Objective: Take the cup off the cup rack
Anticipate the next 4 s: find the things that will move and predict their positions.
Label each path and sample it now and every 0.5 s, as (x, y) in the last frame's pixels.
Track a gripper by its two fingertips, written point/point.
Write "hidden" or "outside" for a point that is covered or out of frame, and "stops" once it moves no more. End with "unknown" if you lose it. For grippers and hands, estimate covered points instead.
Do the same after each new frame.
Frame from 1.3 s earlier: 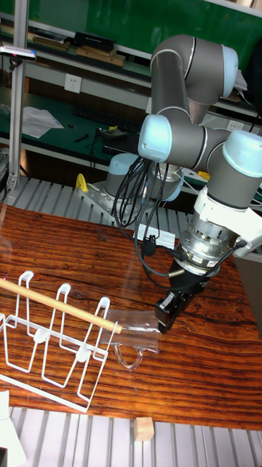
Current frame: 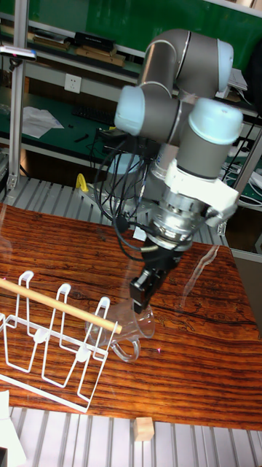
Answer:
clear glass cup with handle: (121, 327) (118, 325) (116, 323) (113, 321) (106, 317) (98, 313) (95, 311) stops
black robot gripper: (138, 312)/(140, 310) (130, 308)/(133, 305) (123, 304)/(125, 301) (117, 300)/(120, 298) (113, 288)/(115, 286) (108, 277)/(111, 274) (122, 272)/(124, 270) (148, 273)/(150, 271) (163, 273)/(166, 272)

